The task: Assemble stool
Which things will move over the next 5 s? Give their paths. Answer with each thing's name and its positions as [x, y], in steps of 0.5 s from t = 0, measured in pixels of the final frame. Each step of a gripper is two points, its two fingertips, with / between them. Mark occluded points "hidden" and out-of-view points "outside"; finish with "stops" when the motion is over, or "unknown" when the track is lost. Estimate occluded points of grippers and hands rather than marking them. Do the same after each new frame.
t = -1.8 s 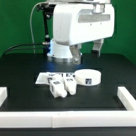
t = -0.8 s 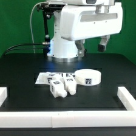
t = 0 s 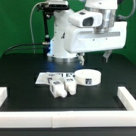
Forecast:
round white stool seat: [88, 77] [88, 77] [88, 77] [88, 77] [89, 77] [91, 76] [91, 75] [92, 79] [97, 89] [98, 95] [101, 101]
gripper: [85, 65]/[102, 62] [88, 67]/[106, 67] [88, 70]/[106, 70] [94, 77]/[111, 76] [93, 78]/[110, 77] [97, 77]/[105, 76] [97, 74]/[105, 73] [97, 77]/[106, 75] [104, 84]/[112, 81] [107, 96]/[111, 91] [105, 99]/[110, 93]

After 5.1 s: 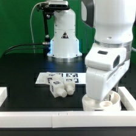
round white stool seat: [102, 102] [109, 105] stops
gripper: [106, 100]/[111, 94] [115, 103]/[119, 96] [110, 100]/[117, 89] [109, 94]/[118, 84] [97, 81]/[109, 73] [95, 81]/[109, 75] [75, 73]/[91, 69] [70, 75]/[86, 71] [62, 76]/[79, 72] [64, 77]/[83, 75] [61, 78]/[80, 76]

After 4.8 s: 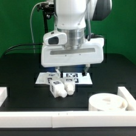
white stool leg: [69, 85] [69, 85] [70, 85] [70, 85] [69, 85] [69, 85] [69, 85] [69, 85] [71, 85] [82, 83] [94, 80]
gripper: [64, 77]/[83, 75] [62, 79]/[82, 78] [64, 79]/[83, 78] [64, 79]/[83, 77] [61, 79]/[80, 78] [63, 80]/[82, 78] [64, 79]/[83, 77] [62, 80]/[80, 79] [63, 82]/[81, 81] [69, 82]/[78, 81] [85, 78]/[94, 77]

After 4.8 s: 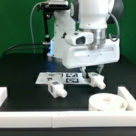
white stool leg: [95, 80] [94, 81] [98, 81] [100, 81] [97, 81] [93, 82] [93, 83] stops
gripper: [86, 78]/[95, 76] [86, 79]/[94, 77] [90, 81]/[93, 78] [96, 82]/[93, 79] [95, 82]/[89, 79] [97, 84]/[87, 82] [97, 85]/[87, 83] [100, 85]/[85, 83] [103, 82]/[84, 78] [104, 82]/[91, 77] [99, 81]/[93, 76]

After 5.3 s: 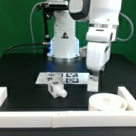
white stool leg: [93, 83] [93, 83] [93, 83] [93, 83] [93, 83] [93, 83] [93, 83] [93, 83] [93, 83] [94, 83] [95, 80]
gripper: [97, 81]/[100, 76] [94, 81]/[104, 77] [91, 80]/[109, 78] [86, 79]/[105, 78] [81, 77]/[101, 77] [84, 80]/[104, 77] [83, 81]/[103, 79] [84, 81]/[103, 81] [84, 82]/[104, 84] [86, 81]/[105, 84] [91, 81]/[100, 82]

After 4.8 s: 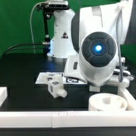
white stool leg: [95, 83] [96, 75] [100, 74] [107, 67] [107, 69] [112, 71] [115, 77] [116, 82] [116, 87] [115, 91] [115, 96]
gripper: [89, 81]/[102, 83] [91, 72]/[102, 73] [96, 73]/[107, 74] [100, 64]/[113, 64] [100, 64]/[113, 64] [103, 66]/[117, 65] [107, 72]/[120, 71] [107, 76]/[119, 75] [108, 82]/[121, 81] [108, 86]/[121, 84] [108, 90]/[120, 89]

